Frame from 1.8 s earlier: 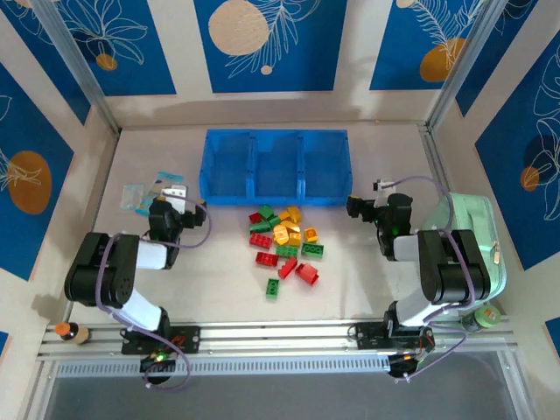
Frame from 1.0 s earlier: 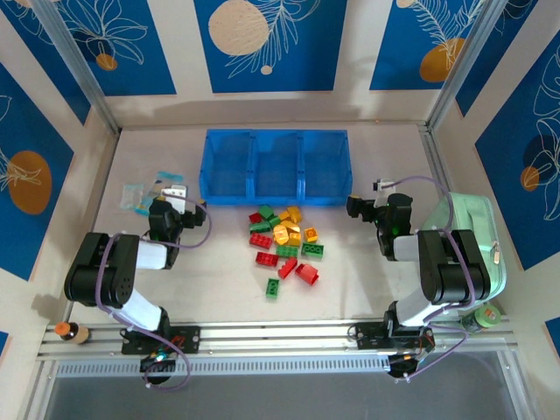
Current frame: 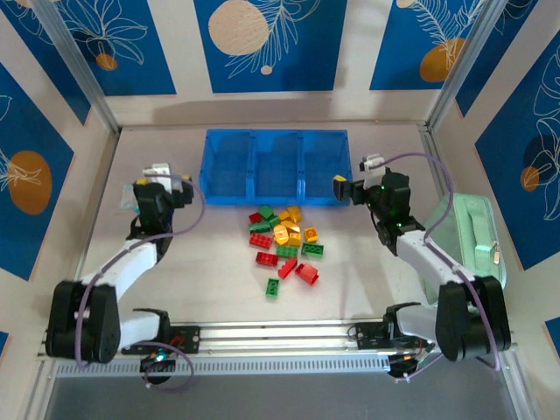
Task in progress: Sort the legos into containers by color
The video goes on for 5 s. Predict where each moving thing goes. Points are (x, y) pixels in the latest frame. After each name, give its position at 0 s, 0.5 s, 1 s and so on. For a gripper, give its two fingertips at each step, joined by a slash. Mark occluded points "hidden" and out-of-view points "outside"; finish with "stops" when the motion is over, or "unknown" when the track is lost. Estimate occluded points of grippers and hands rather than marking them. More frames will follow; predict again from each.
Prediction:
small green brick: (272, 288) (272, 288) (272, 288) (272, 288) hidden hidden hidden hidden (267, 180) stops
robot's left gripper: (149, 181)/(183, 179) (171, 194)/(204, 191) (212, 237)/(239, 239) (249, 268)/(273, 277) (261, 277)/(282, 285) (269, 284)/(277, 287) (267, 236)/(276, 237) (272, 158)/(280, 158) (262, 159)/(286, 162) (222, 226)/(246, 227) (206, 250)/(230, 249)
robot's right gripper: (341, 178)/(371, 170) (358, 178)/(378, 192) (316, 203)/(341, 209) (322, 238)/(347, 241) (323, 238)/(345, 242) (324, 238)/(344, 241) (325, 238)/(345, 242) (322, 244)/(341, 248) (311, 253)/(333, 252) (302, 270)/(322, 263) (305, 274)/(315, 269)

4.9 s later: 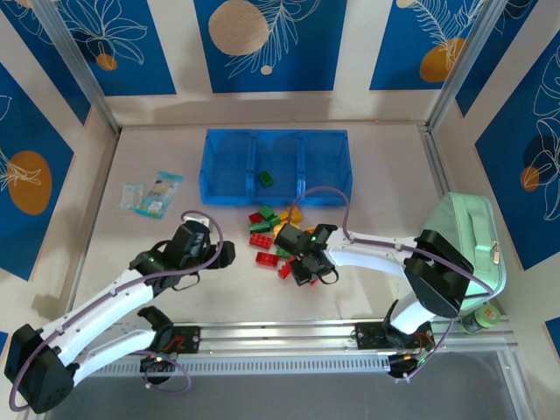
small yellow brick: (311, 234) (311, 234) (311, 234) (311, 234) hidden hidden (311, 235) (309, 232) (286, 207) (241, 178) (220, 179)
robot's left gripper: (207, 250)/(230, 249) (211, 255)/(234, 255) (221, 274)/(243, 277) (262, 240)/(287, 247) (302, 232)/(323, 240) (305, 227)/(323, 234) (308, 228)/(318, 232) (308, 228)/(318, 231) (289, 194)/(299, 196) (224, 158)/(234, 157) (215, 165)/(232, 164)
robot's right gripper: (304, 276)/(317, 269) (303, 218)/(313, 215) (323, 175)/(339, 175) (314, 155)/(340, 154) (345, 201)/(372, 202) (351, 221)/(379, 224) (361, 203)/(395, 211) (380, 193)/(413, 209) (373, 209)/(404, 224) (359, 218)/(390, 231) (334, 235)/(365, 242)

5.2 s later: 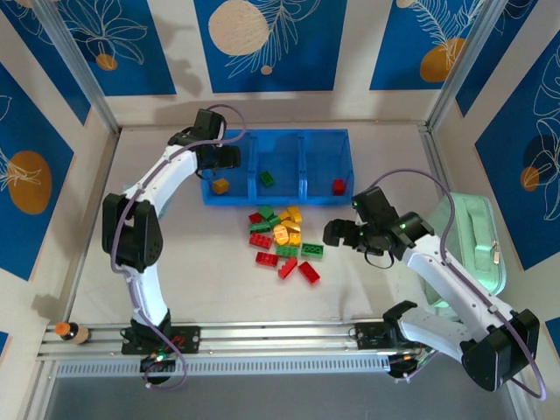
small yellow brick: (295, 239) (295, 239) (295, 239) (294, 234) (293, 230) (266, 213) (239, 195) (231, 190) stops
robot's left gripper: (213, 162)/(234, 161) (197, 186)/(220, 184) (195, 255)/(216, 251) (194, 262)/(215, 258) (194, 264)/(215, 260) (200, 273)/(221, 272) (202, 275)/(224, 274) (216, 265)/(238, 267) (257, 236)/(278, 240) (275, 229)/(291, 233) (279, 230)/(289, 233)
robot's right gripper: (331, 237)/(361, 242) (314, 238)/(340, 239) (294, 232)/(311, 231) (292, 238)/(306, 237) (291, 227)/(300, 225) (241, 169)/(251, 168) (226, 174)/(242, 171) (237, 167)/(262, 162) (309, 203)/(335, 204) (335, 228)/(360, 232) (335, 226)/(358, 232)

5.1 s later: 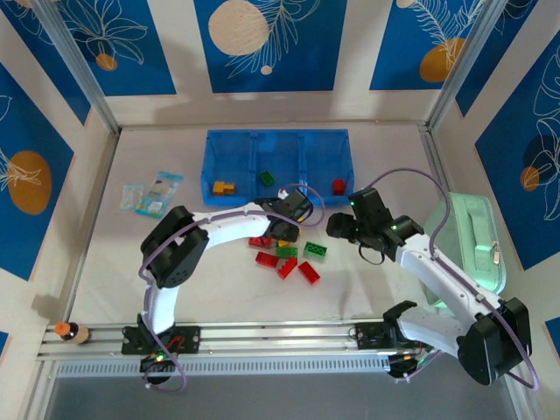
rounded yellow brick: (283, 237) (257, 211) (226, 180) (238, 182) stops
long red brick: (309, 273) (309, 273) (309, 273) (309, 273) (309, 273) hidden (312, 269) (312, 269) (312, 269) (312, 269) (313, 260)
robot's left gripper: (279, 230)/(289, 233) (256, 197)/(266, 198) (214, 163)/(226, 163) (207, 157)/(231, 157) (205, 218)/(227, 216) (203, 230)/(224, 228) (206, 250)/(226, 248) (209, 253)/(227, 252) (212, 259)/(230, 258) (223, 266)/(241, 267) (227, 267)/(244, 268)
robot's right gripper: (335, 226)/(359, 232) (336, 227)/(359, 233) (329, 240)/(353, 244) (323, 254)/(349, 255) (310, 277)/(333, 272) (309, 276)/(325, 273) (313, 272)/(324, 270) (312, 259)/(323, 257) (309, 247)/(322, 244) (308, 264)/(321, 261) (308, 269)/(315, 267)

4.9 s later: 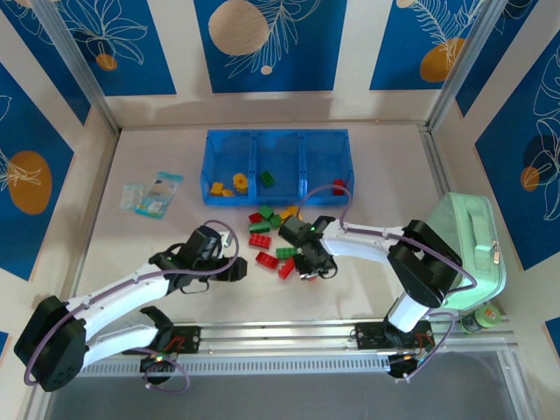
long red brick: (312, 269) (318, 227) (325, 185) (325, 172) (321, 176) stops
robot's left gripper: (227, 267)/(244, 268) (231, 268)/(248, 271) (236, 270)/(253, 274) (265, 270)/(271, 278) (268, 273)/(271, 282) (264, 262)/(275, 269) (279, 257)/(293, 266) (283, 258)/(294, 266) (285, 266)/(291, 271) (305, 200)/(312, 204) (319, 164)/(327, 168)
robot's right gripper: (310, 274)/(317, 272) (312, 206)/(320, 205) (328, 171)/(334, 171) (325, 171)/(334, 171) (316, 169)/(334, 169) (316, 173)/(336, 173) (328, 210)/(347, 210) (336, 221)/(355, 223) (339, 223)/(357, 226) (342, 237)/(359, 240) (341, 244)/(358, 247)

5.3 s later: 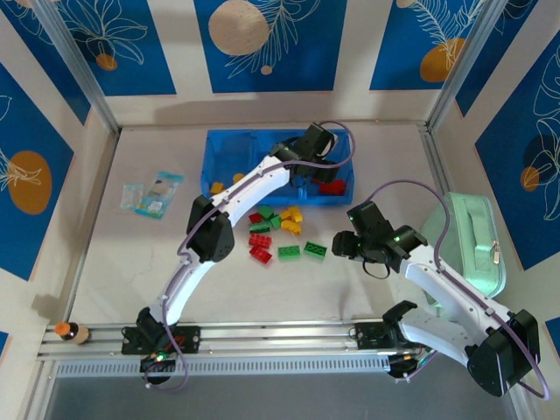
long green brick: (315, 250) (315, 250) (315, 250) (314, 249) (307, 244) (289, 192) (283, 180) stops
robot's left gripper: (311, 162)/(330, 171) (261, 171)/(285, 181) (215, 241)/(237, 245) (211, 251)/(232, 255) (211, 253)/(232, 256) (217, 268)/(236, 270) (222, 269)/(241, 272) (252, 253)/(273, 260) (283, 243)/(302, 254) (281, 240)/(299, 254) (281, 246)/(296, 259)
robot's right gripper: (339, 246)/(357, 248) (324, 250)/(348, 250) (311, 252)/(334, 246) (306, 252)/(323, 246) (306, 243)/(315, 239) (279, 172)/(289, 170) (272, 170)/(292, 165) (288, 160)/(315, 154) (325, 203)/(353, 202) (340, 219)/(367, 222) (351, 218)/(377, 224)

